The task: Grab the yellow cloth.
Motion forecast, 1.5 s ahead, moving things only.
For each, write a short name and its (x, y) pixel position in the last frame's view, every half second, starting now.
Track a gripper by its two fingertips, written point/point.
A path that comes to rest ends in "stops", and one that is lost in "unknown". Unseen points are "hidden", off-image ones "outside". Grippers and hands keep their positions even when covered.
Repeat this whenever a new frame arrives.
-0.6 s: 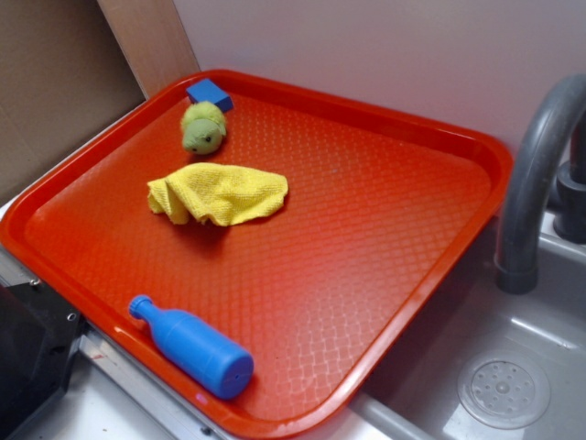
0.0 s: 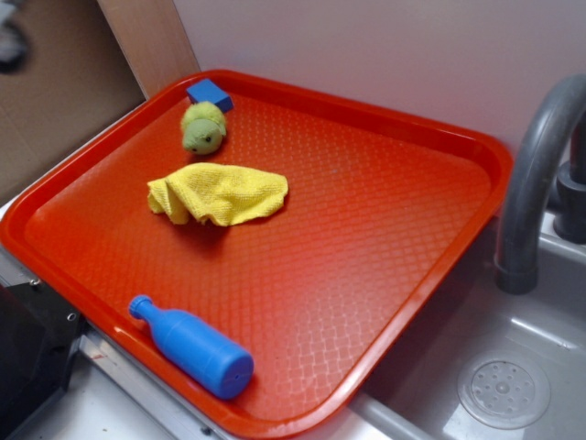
robot's right gripper: outside/(23, 59) (121, 173)/(178, 147) (163, 209)/(210, 185) (174, 207)/(201, 199)

